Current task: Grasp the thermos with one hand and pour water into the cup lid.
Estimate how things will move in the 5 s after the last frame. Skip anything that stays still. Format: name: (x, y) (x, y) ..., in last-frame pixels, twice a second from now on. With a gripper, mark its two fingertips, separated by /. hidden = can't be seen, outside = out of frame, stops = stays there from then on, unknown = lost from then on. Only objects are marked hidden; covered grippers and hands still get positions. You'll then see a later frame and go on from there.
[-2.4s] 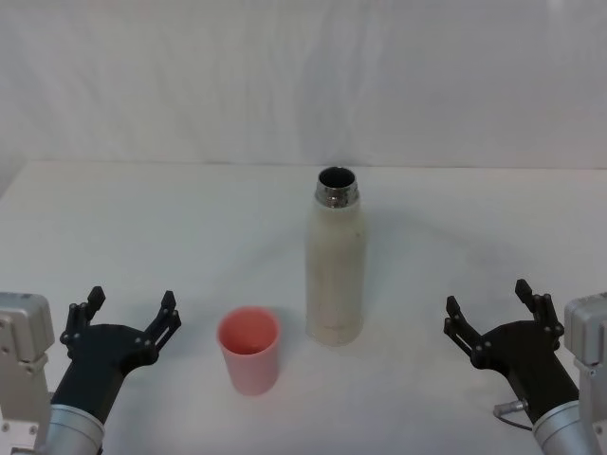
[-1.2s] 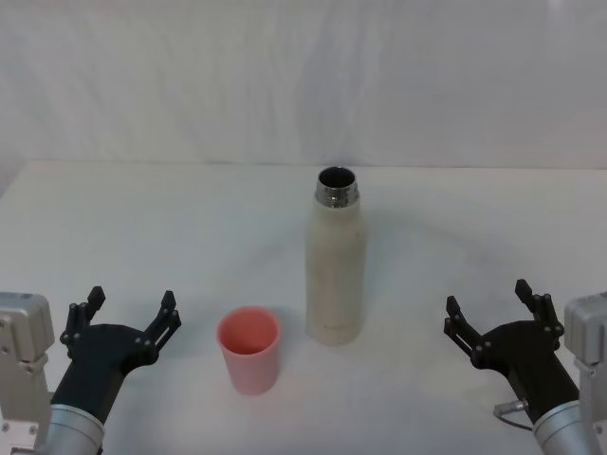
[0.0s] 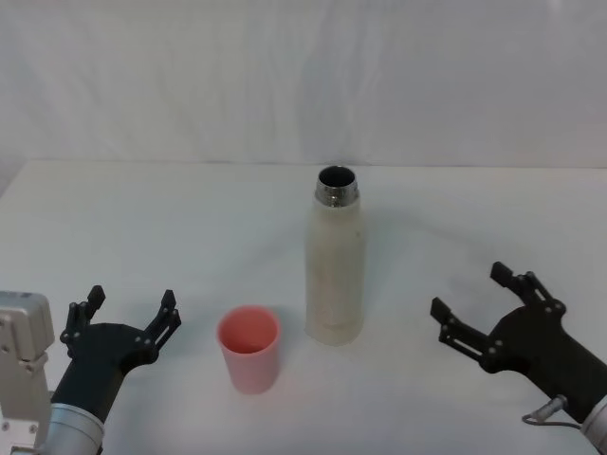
robot's right gripper: (436, 302)/(494, 272) (397, 313)/(450, 279) (370, 310)/(419, 277) (350, 292)/(398, 261) (338, 281)/(384, 252) (327, 277)/(373, 248) (319, 270)/(365, 242) (314, 267)/(360, 239) (309, 264)/(355, 237) (305, 260)/(350, 233) (306, 259)/(350, 234)

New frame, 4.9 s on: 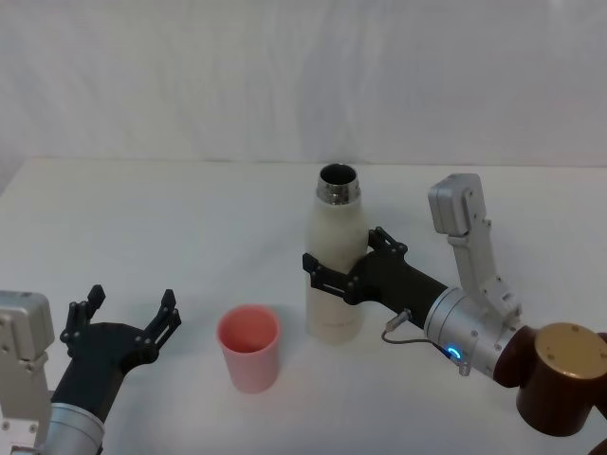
cream thermos bottle: (337, 259) (339, 259) (355, 256) (373, 251) (365, 257) (360, 262) (360, 266) (359, 268) (354, 271) stops
robot's right gripper: (306, 259)/(350, 234) (306, 260)/(350, 234) (325, 256)/(370, 230) (344, 259)/(390, 219) (339, 278)/(378, 226) (329, 289)/(359, 232) (330, 291)/(354, 235) (333, 295)/(351, 239) (329, 299)/(343, 243) (328, 299)/(339, 243) (329, 297)/(337, 242)

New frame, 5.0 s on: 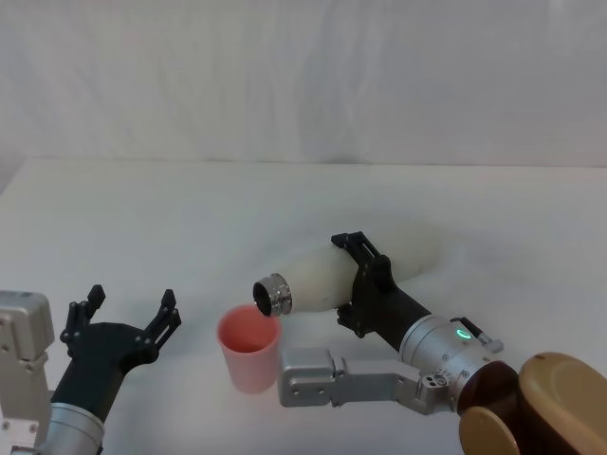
cream thermos bottle: (351, 270) (350, 268) (349, 266) (348, 264) (347, 262) (346, 261) (346, 260) (346, 260) (345, 260) (345, 260) (349, 257)
robot's right gripper: (329, 297)/(337, 242) (330, 296)/(336, 241) (329, 295)/(333, 241) (327, 294)/(330, 240) (327, 293)/(328, 239) (326, 292)/(327, 239) (327, 291)/(328, 238) (329, 290)/(328, 237) (326, 292)/(325, 239) (327, 291)/(326, 239) (330, 289)/(330, 235)

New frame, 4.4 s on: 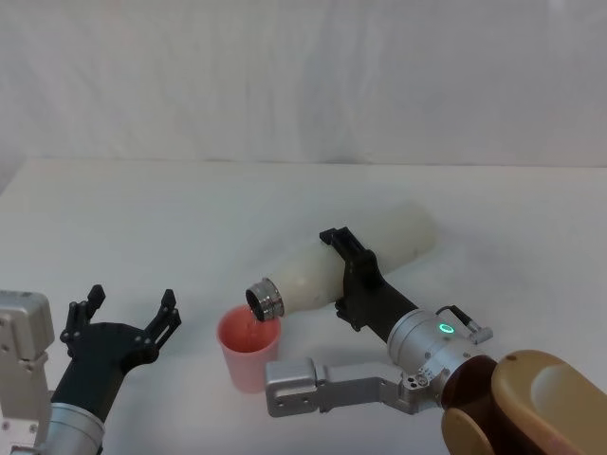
cream thermos bottle: (344, 261) (349, 257) (353, 254) (374, 246) (405, 243) (381, 240) (359, 243) (344, 249) (340, 258) stops
robot's right gripper: (327, 291)/(326, 239) (329, 289)/(329, 237) (328, 283)/(340, 227) (342, 270)/(376, 215) (375, 251)/(428, 212) (348, 242)/(400, 216) (323, 241)/(371, 218) (314, 251)/(361, 228) (310, 259)/(357, 237) stops

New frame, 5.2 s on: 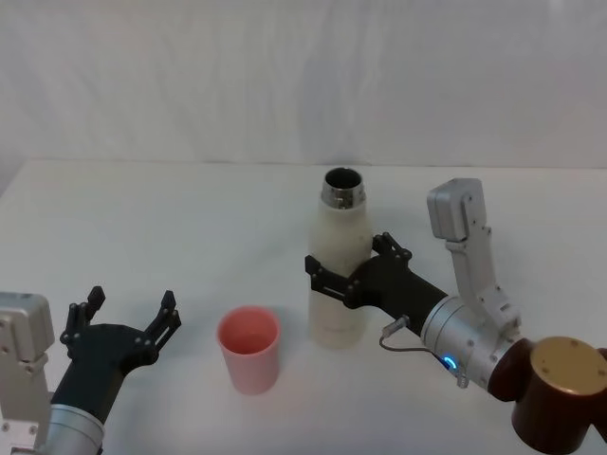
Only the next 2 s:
robot's right gripper: (309, 260)/(358, 236) (312, 265)/(361, 239) (324, 272)/(374, 245) (349, 300)/(401, 271) (357, 334)/(410, 304)

